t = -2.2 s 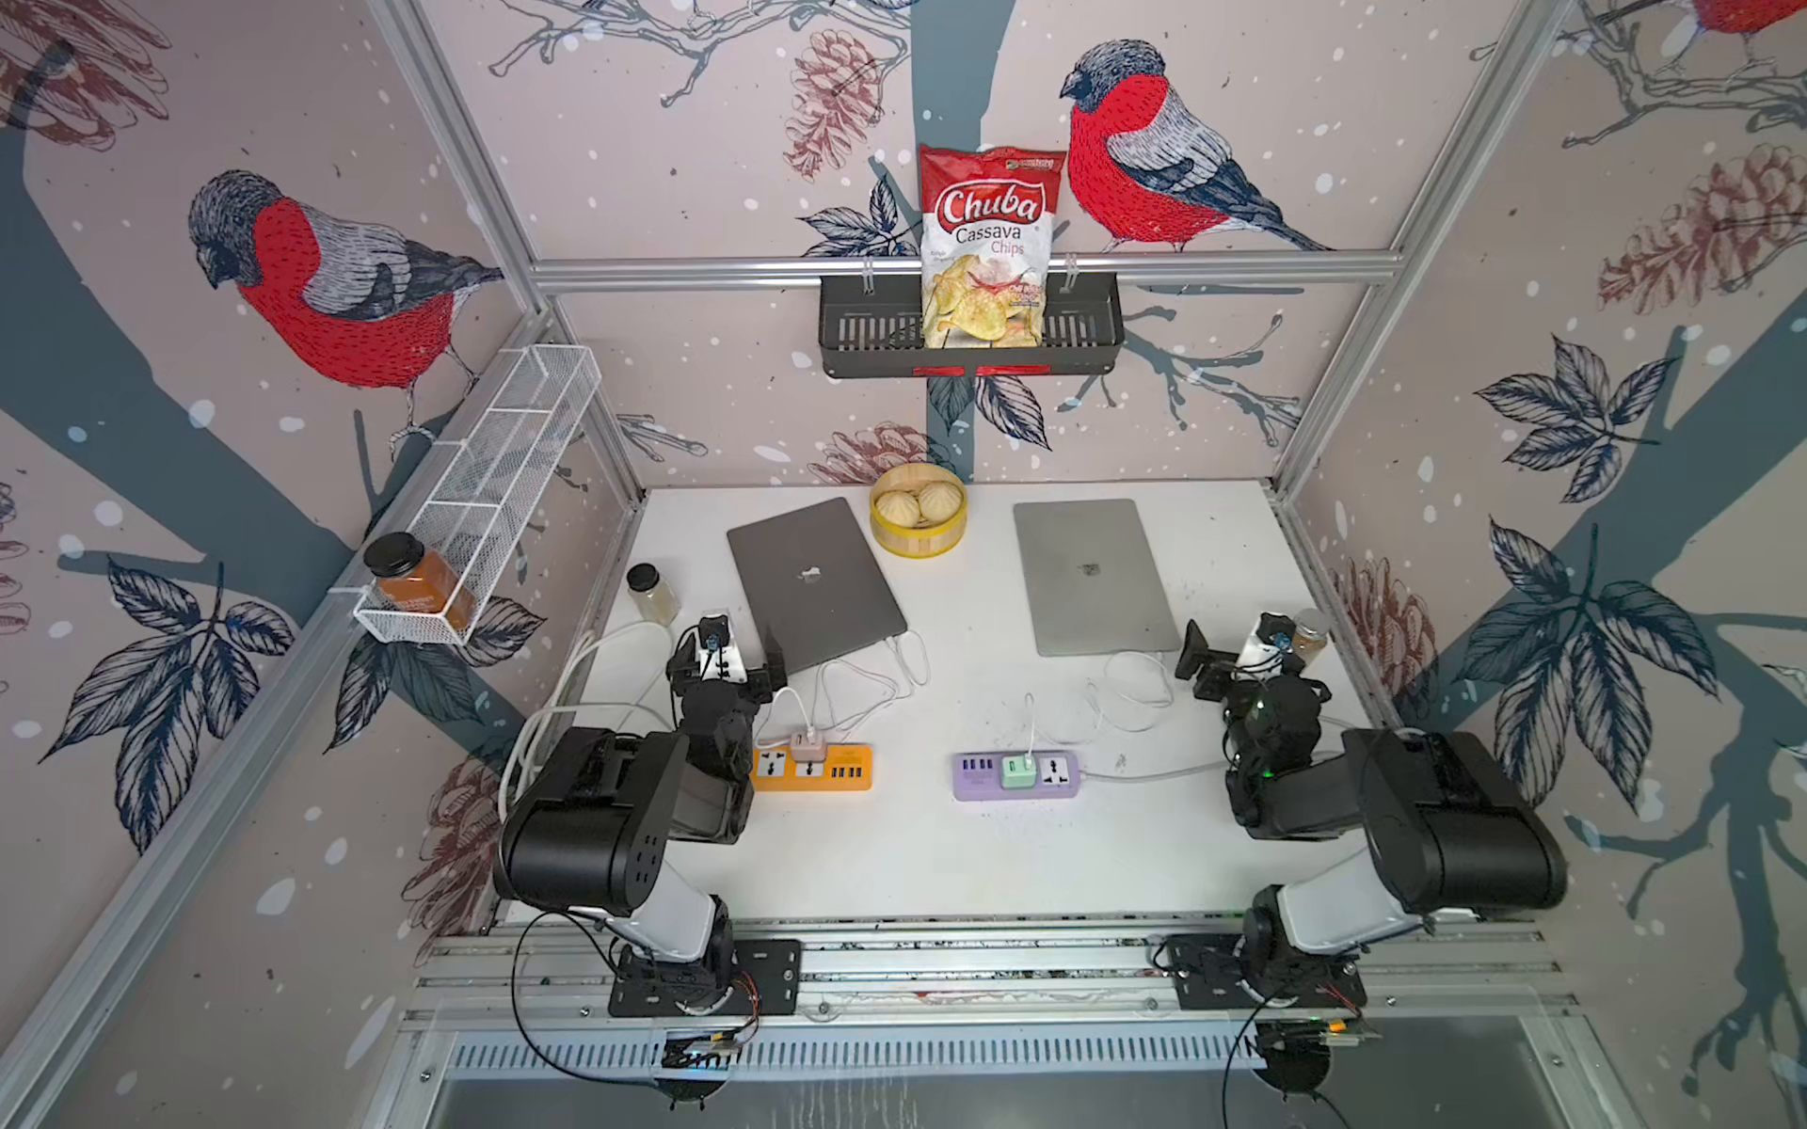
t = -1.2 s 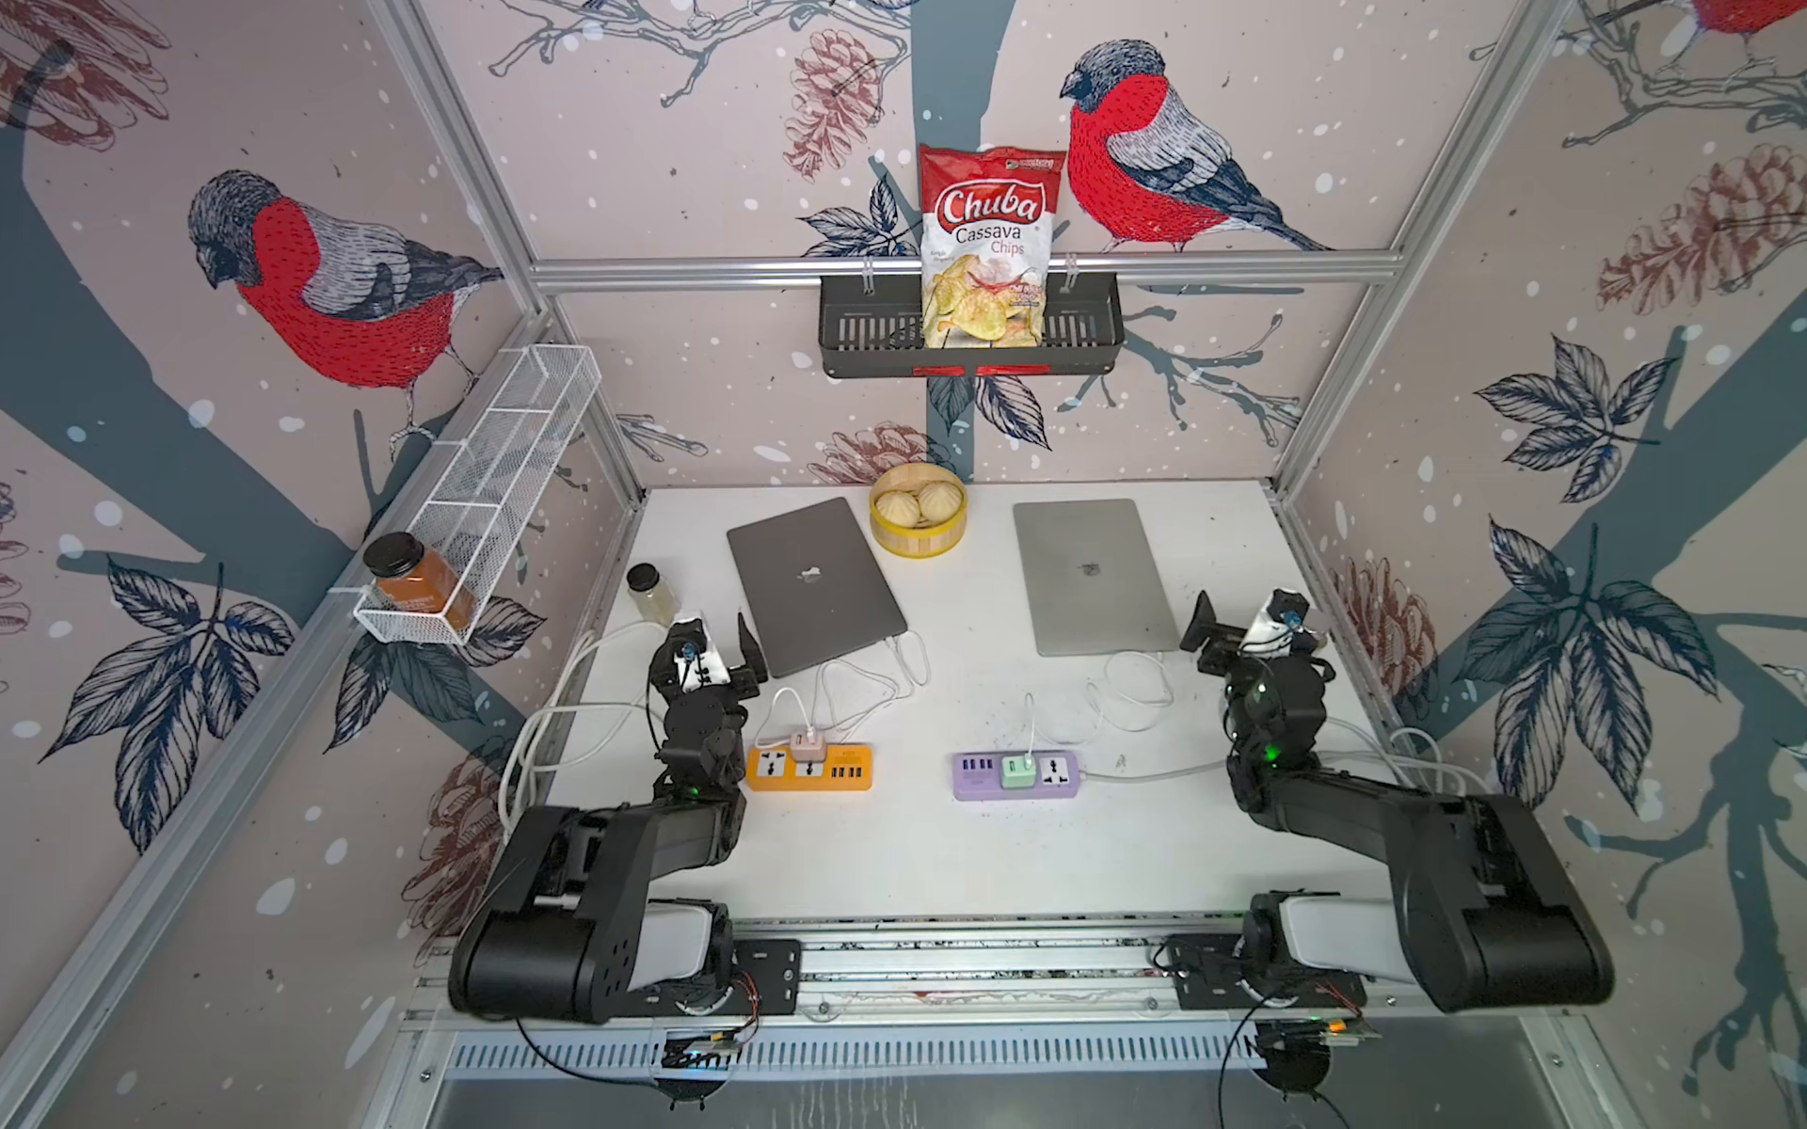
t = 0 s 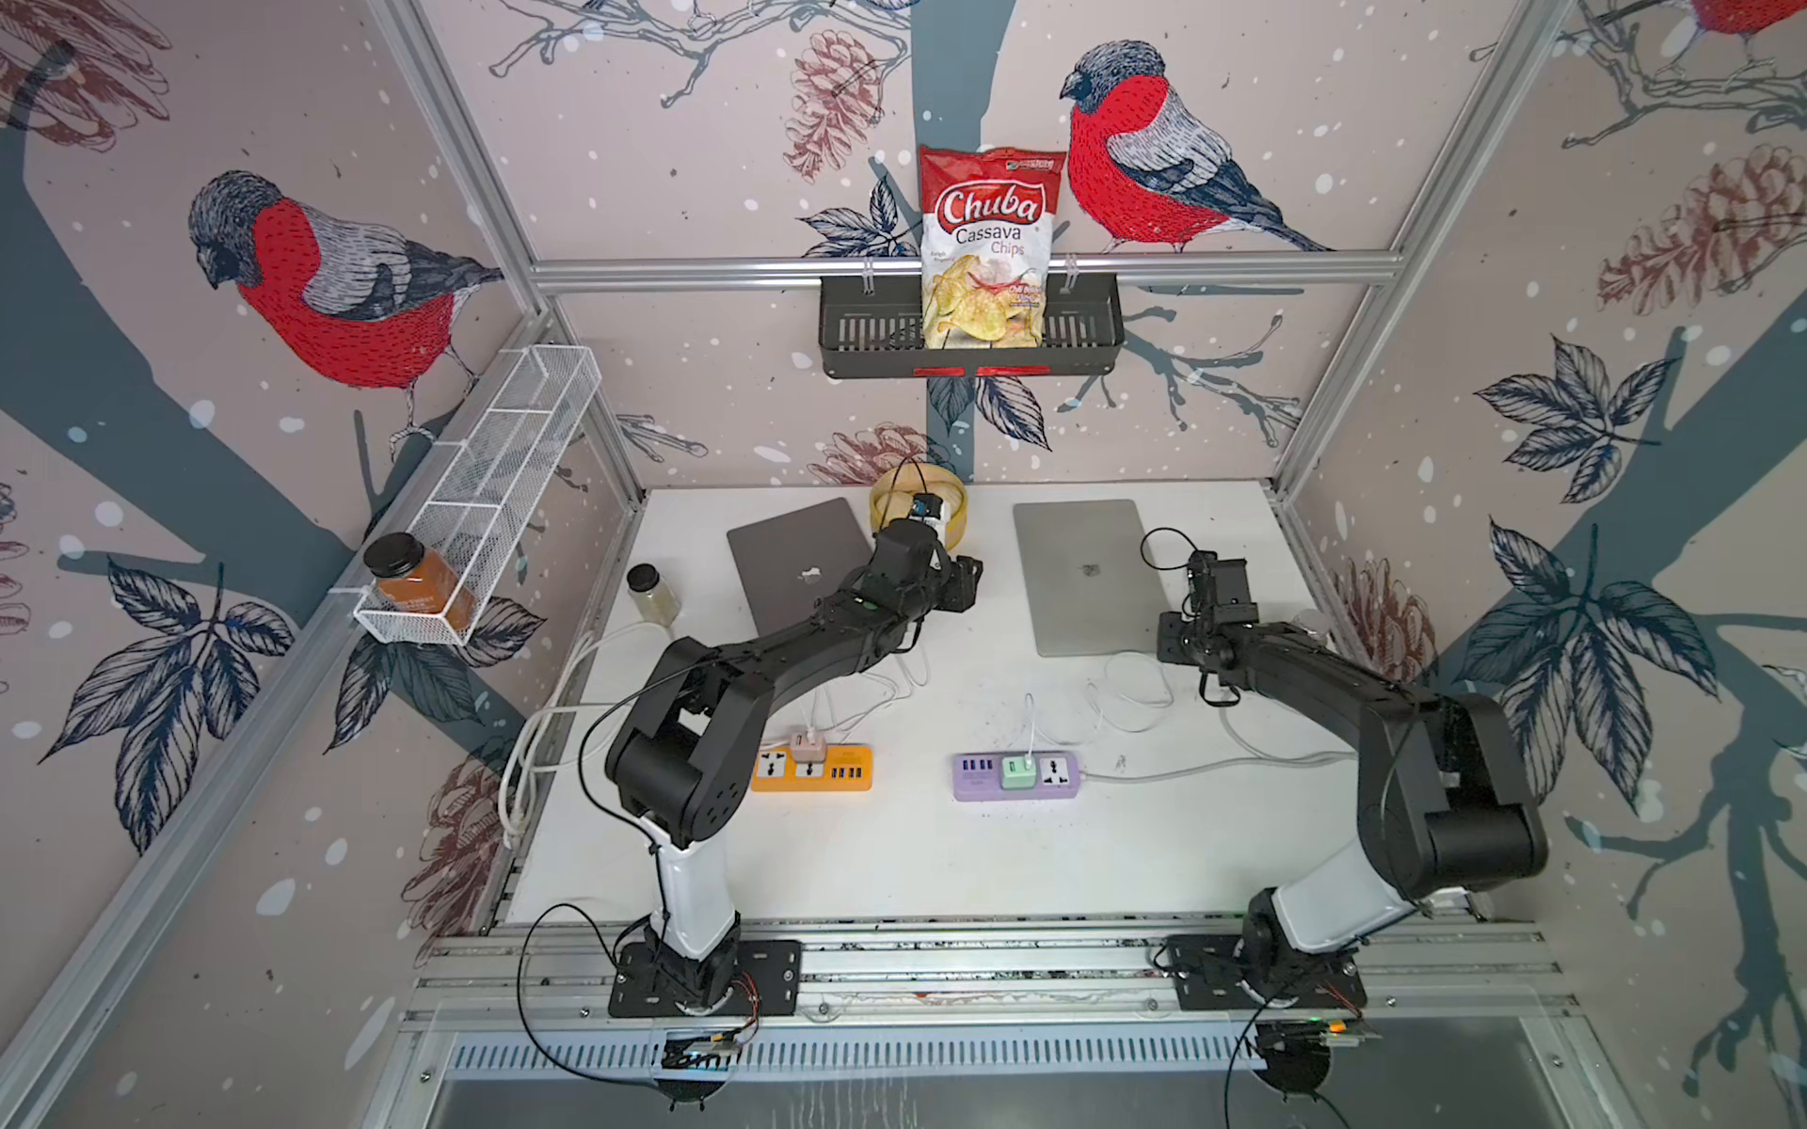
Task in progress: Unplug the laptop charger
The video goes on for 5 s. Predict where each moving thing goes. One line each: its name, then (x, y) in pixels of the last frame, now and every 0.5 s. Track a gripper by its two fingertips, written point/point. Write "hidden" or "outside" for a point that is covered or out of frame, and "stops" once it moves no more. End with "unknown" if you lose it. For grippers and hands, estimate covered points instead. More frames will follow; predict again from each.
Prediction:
robot's left gripper: (948, 562)/(981, 564) (984, 575)/(1013, 577) (998, 582)/(1027, 584) (1010, 592)/(1035, 594) (1016, 600)/(1039, 603) (1017, 601)/(1039, 603) (1017, 600)/(1038, 602) (1017, 601)/(1038, 603) (1003, 590)/(1028, 594) (968, 676)/(995, 683) (956, 747)/(983, 753)
robot's right gripper: (1168, 634)/(1192, 637) (1165, 650)/(1180, 651) (1157, 657)/(1168, 658) (1156, 658)/(1166, 659) (1154, 656)/(1163, 656) (1154, 650)/(1158, 651) (1159, 655)/(1163, 655) (1189, 685)/(1193, 686) (1181, 693)/(1199, 696) (1138, 649)/(1175, 652) (1053, 728)/(1090, 723)

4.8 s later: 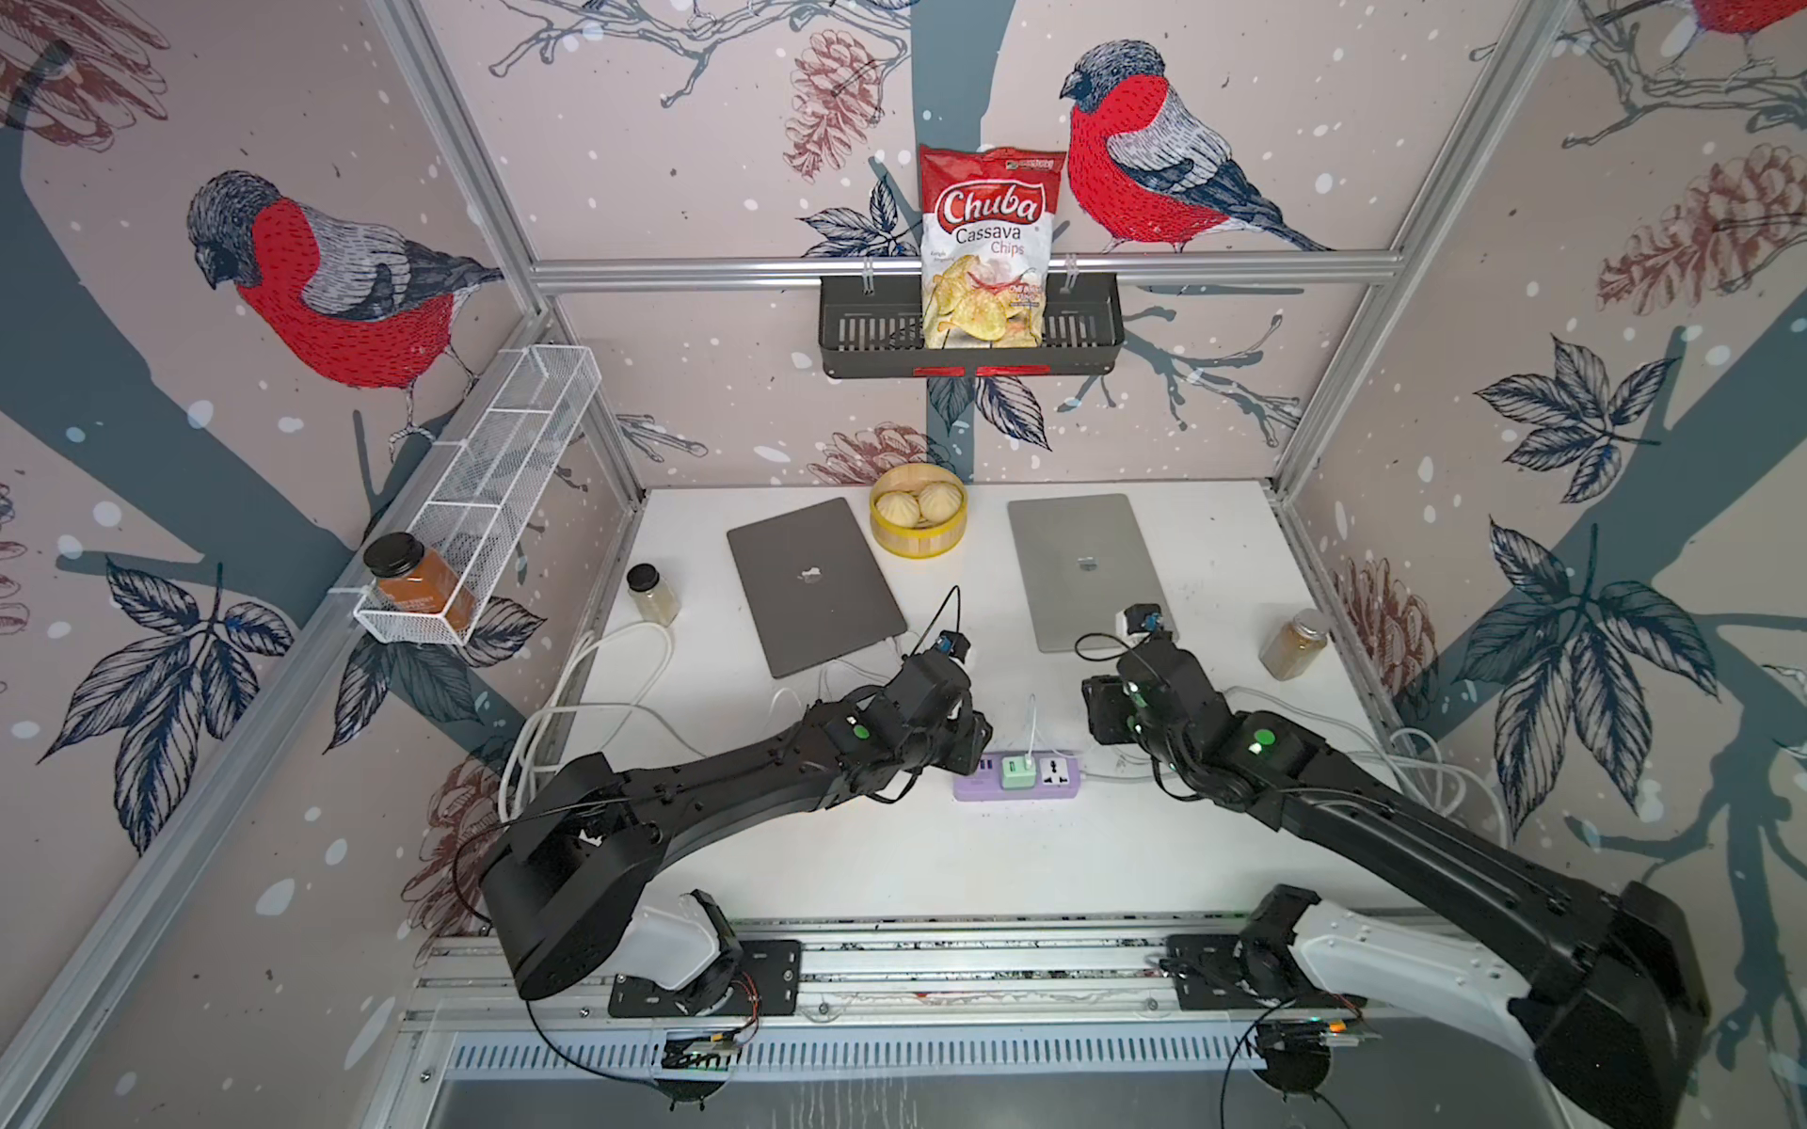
robot's left gripper: (962, 724)/(989, 731) (969, 754)/(994, 759) (982, 760)/(1005, 764) (984, 765)/(1007, 767) (980, 768)/(1003, 771) (982, 767)/(1006, 770) (989, 767)/(1012, 769) stops
robot's right gripper: (1084, 684)/(1121, 683) (1035, 761)/(1069, 754) (1026, 764)/(1052, 760) (1022, 764)/(1040, 761) (1017, 763)/(1032, 760) (1021, 762)/(1030, 760) (1023, 761)/(1029, 760) (1024, 760)/(1029, 759) (1027, 753)/(1031, 752) (1117, 720)/(1121, 721) (1145, 731)/(1154, 733)

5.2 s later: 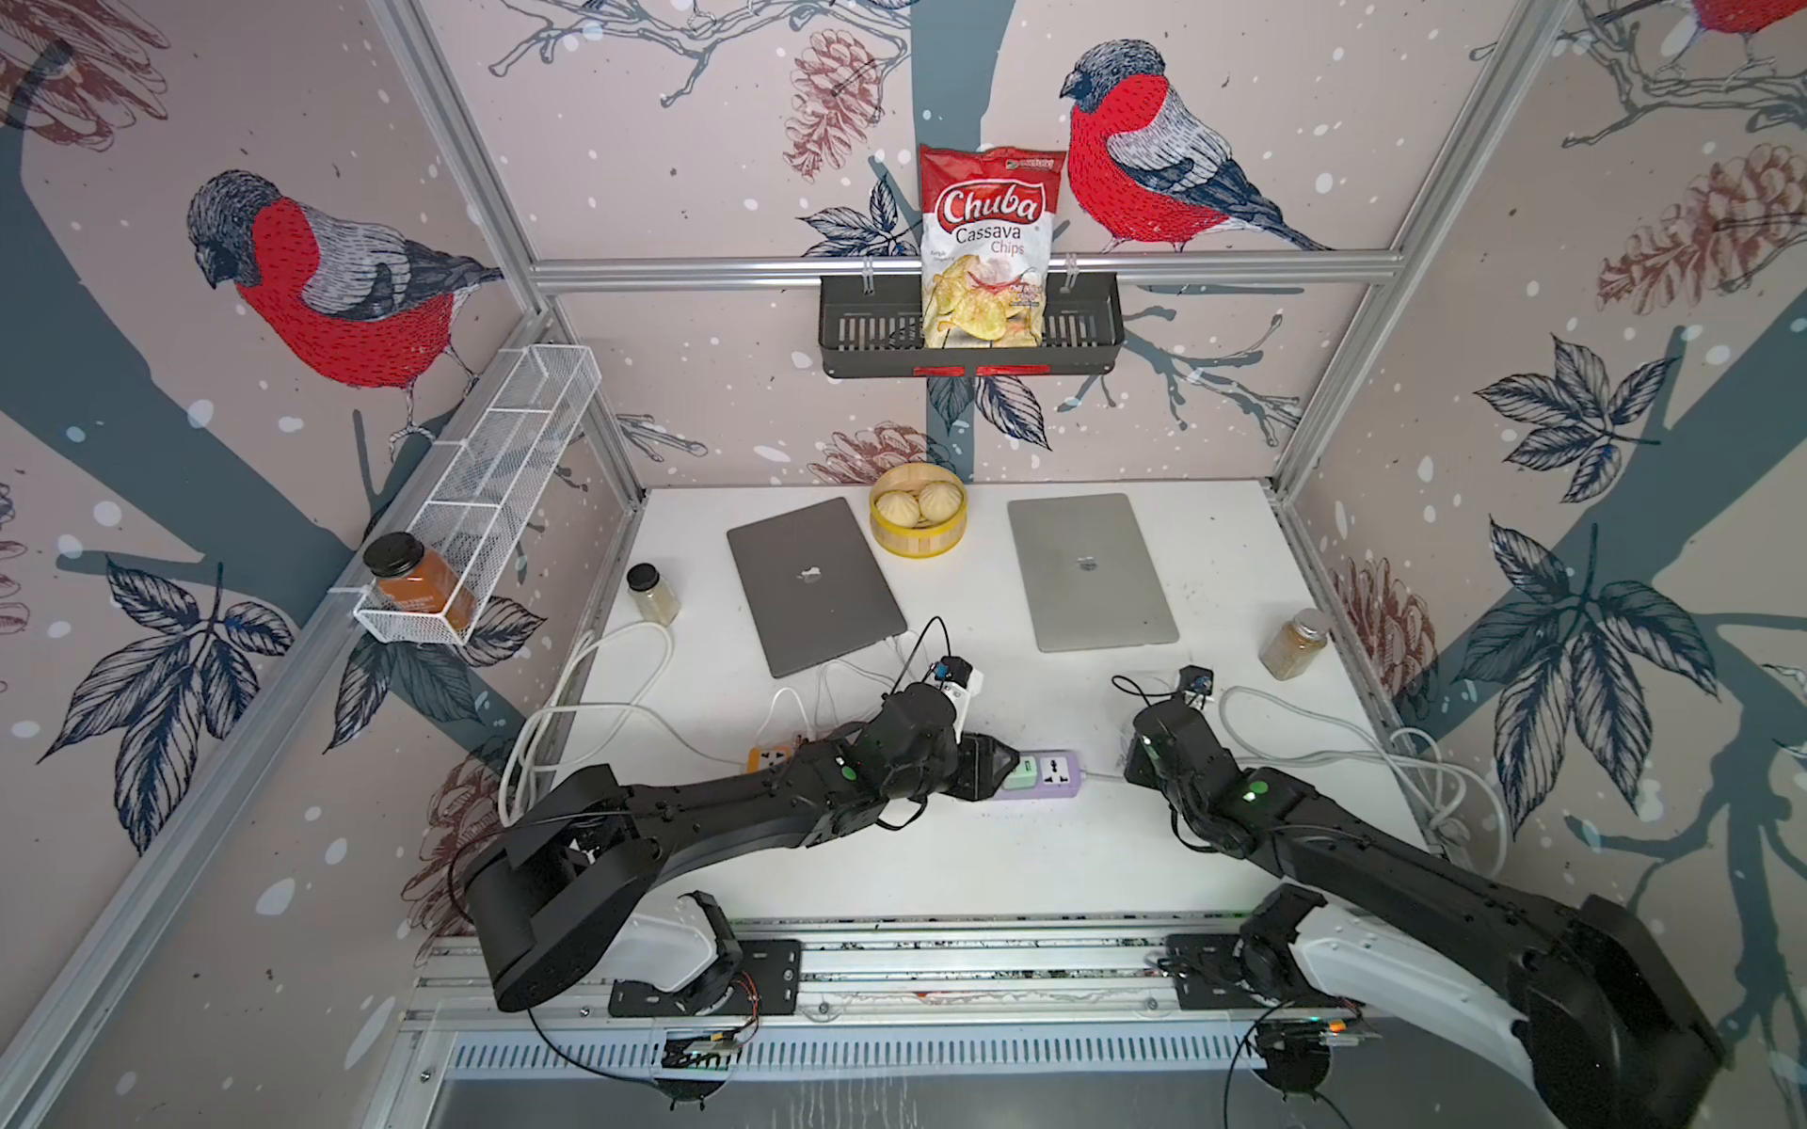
robot's left gripper: (991, 752)/(1018, 758) (977, 755)/(1004, 761) (971, 755)/(999, 760) (950, 770)/(977, 774) (933, 777)/(959, 779) (936, 778)/(962, 780) stops
robot's right gripper: (1139, 734)/(1161, 740) (1127, 721)/(1171, 733) (1108, 715)/(1161, 725) (1025, 758)/(1078, 753) (1006, 768)/(1059, 761) (1003, 770)/(1050, 763) stops

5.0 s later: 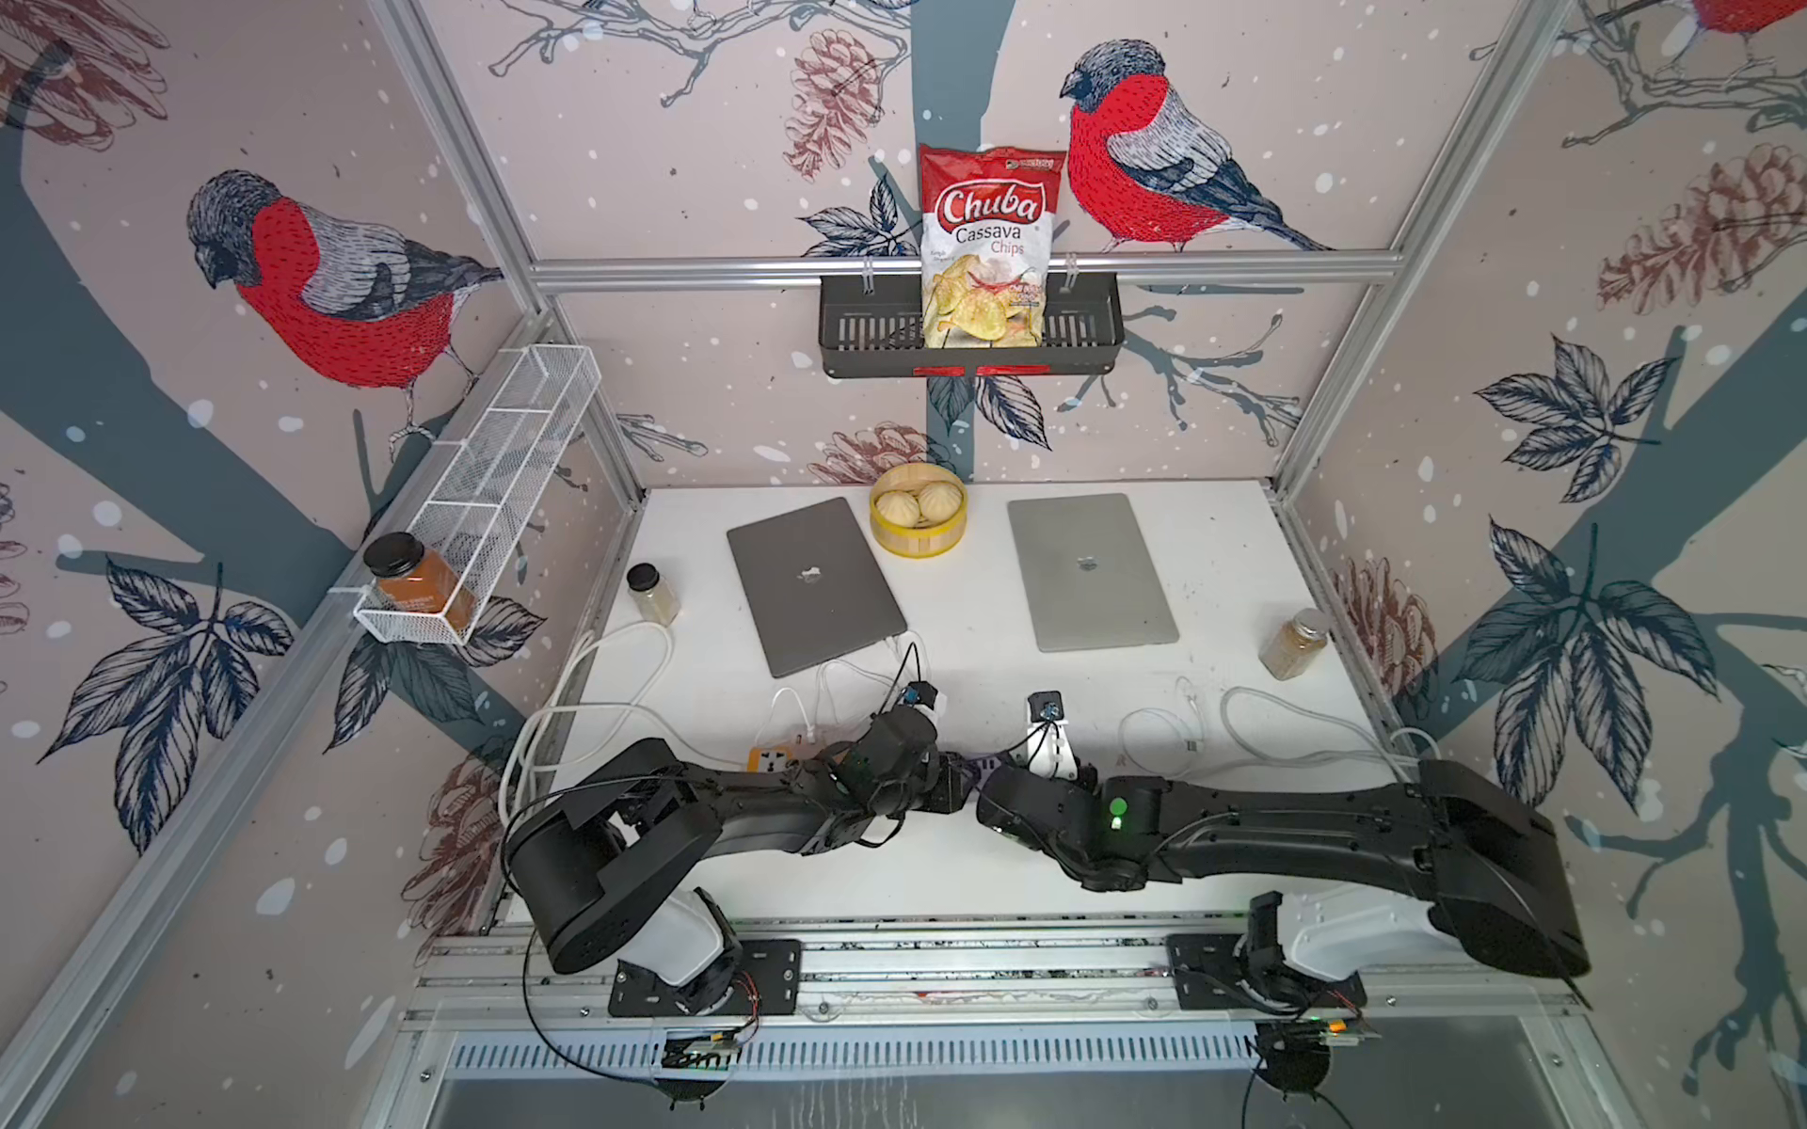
robot's left gripper: (950, 774)/(975, 776) (950, 773)/(974, 775) (954, 771)/(979, 774) (947, 755)/(974, 760) (939, 739)/(968, 745) (908, 670)/(935, 672) (885, 628)/(904, 625) (841, 618)/(857, 612) (814, 634)/(831, 628) stops
robot's right gripper: (1010, 764)/(1041, 761) (1045, 721)/(1076, 721) (1101, 714)/(1132, 716) (1094, 719)/(1123, 720) (1087, 705)/(1115, 706) (1081, 702)/(1122, 702) (1014, 665)/(1055, 658) (940, 656)/(970, 645) (897, 645)/(921, 635) (884, 652)/(904, 643) (882, 653)/(897, 647)

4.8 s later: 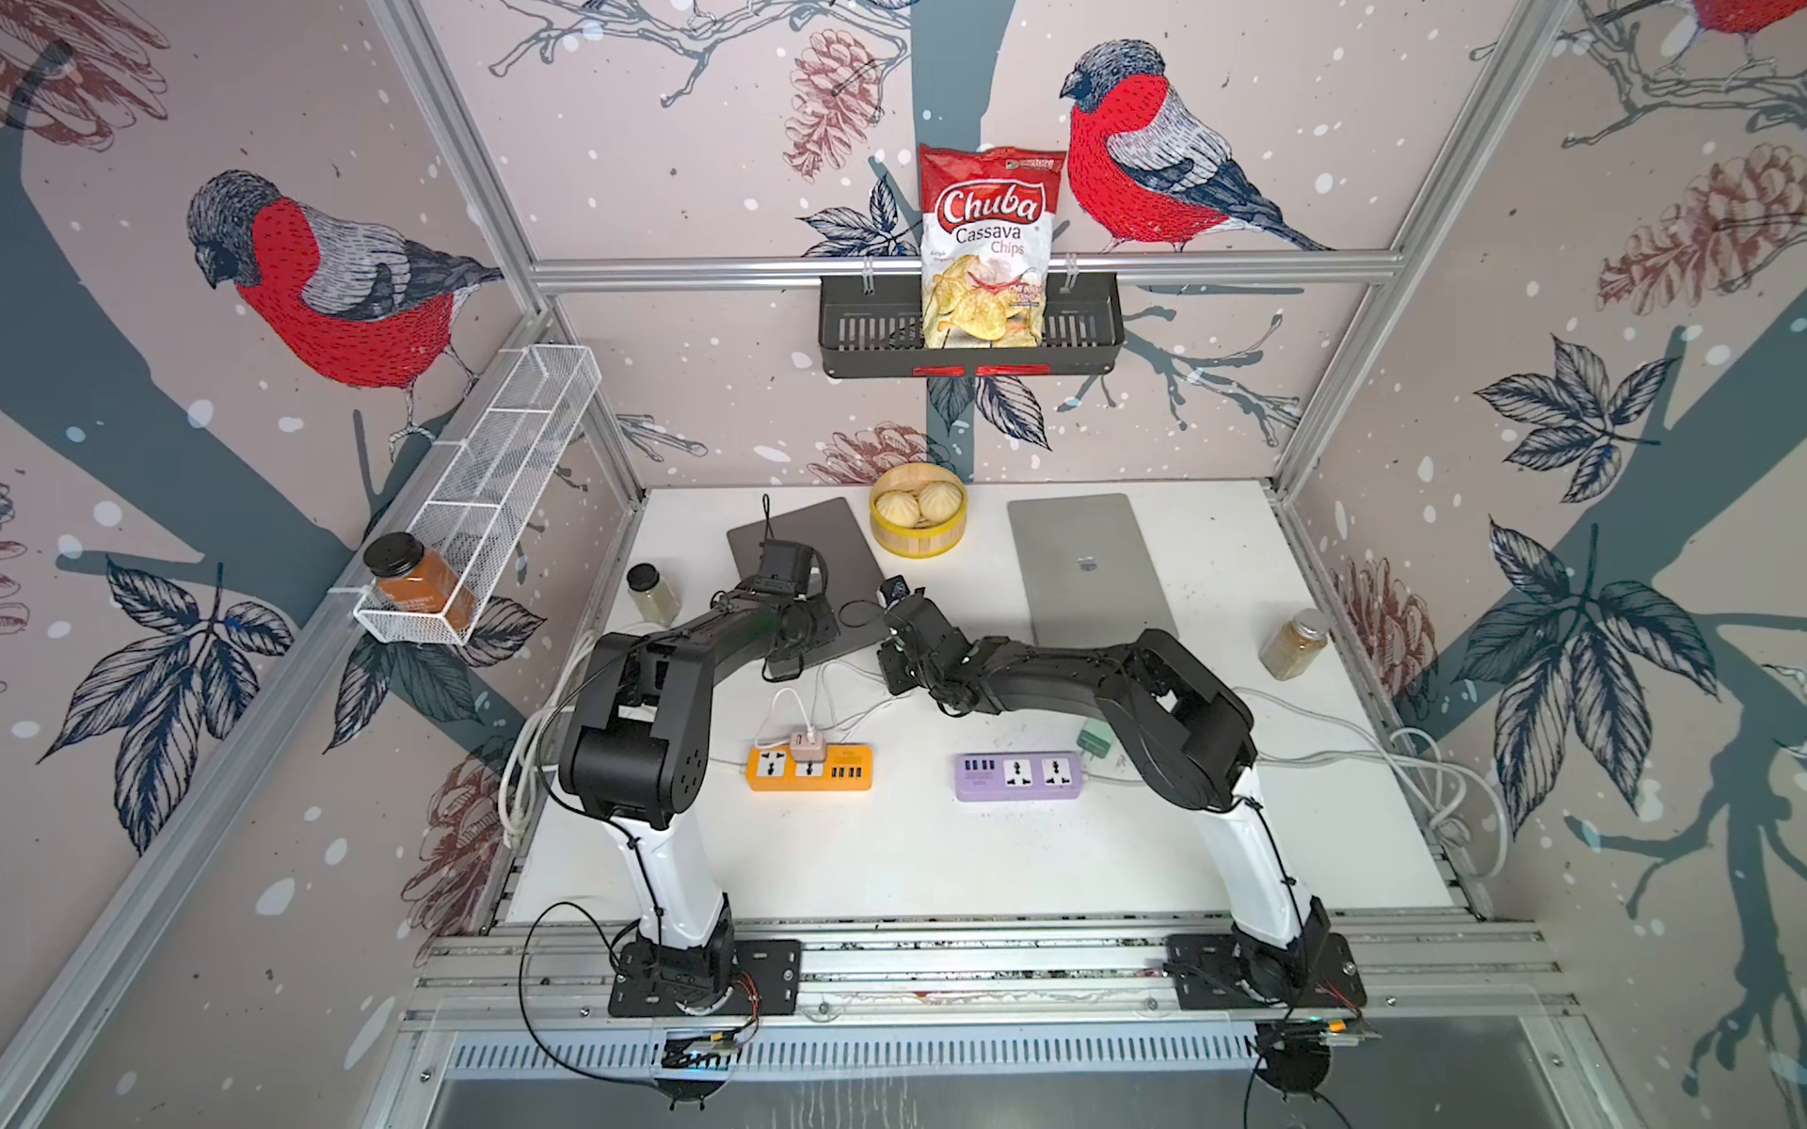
robot's left gripper: (808, 635)/(823, 628) (805, 635)/(821, 628) (805, 635)/(820, 628) (805, 630)/(821, 623) (802, 629)/(818, 622) (785, 614)/(803, 607) (752, 660)/(774, 651) (764, 707)/(787, 699) (752, 725)/(774, 717) (762, 763)/(784, 750) (768, 777)/(786, 760)
robot's right gripper: (884, 652)/(900, 644) (883, 653)/(894, 648) (889, 652)/(892, 651) (895, 656)/(897, 656) (914, 661)/(917, 660) (940, 672)/(946, 670) (915, 676)/(944, 666) (851, 722)/(879, 704) (810, 746)/(836, 723) stops

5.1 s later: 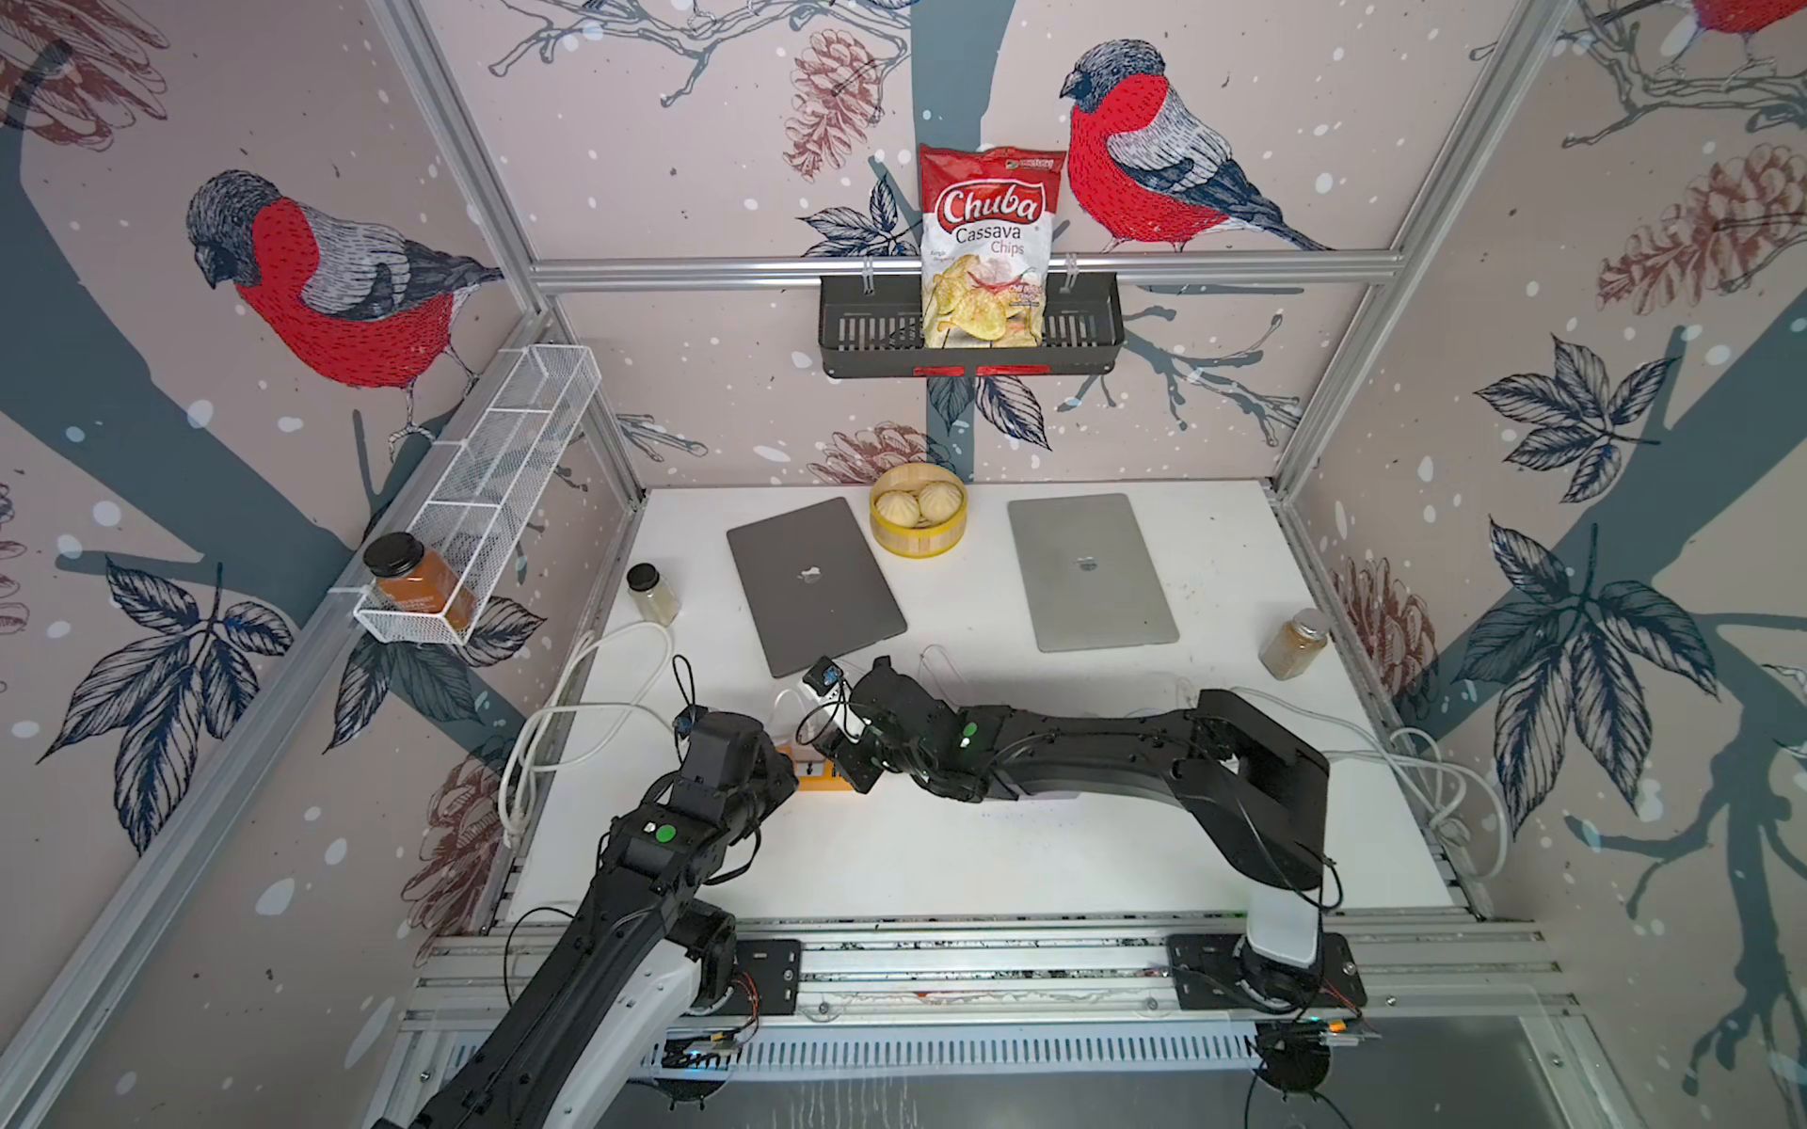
pinkish white charging cable: (861, 697) (861, 697) (861, 697) (861, 697) (861, 697) (860, 695) (863, 680) (881, 664) (887, 671) (884, 687) (884, 689)
robot's right gripper: (814, 744)/(833, 720) (811, 747)/(827, 725) (802, 746)/(817, 725) (803, 743)/(811, 731) (805, 741)/(811, 732) (803, 734)/(810, 724) (831, 669)/(839, 662) (977, 616)/(987, 613) (970, 656)/(979, 652) (952, 677)/(970, 670) (918, 679)/(956, 661)

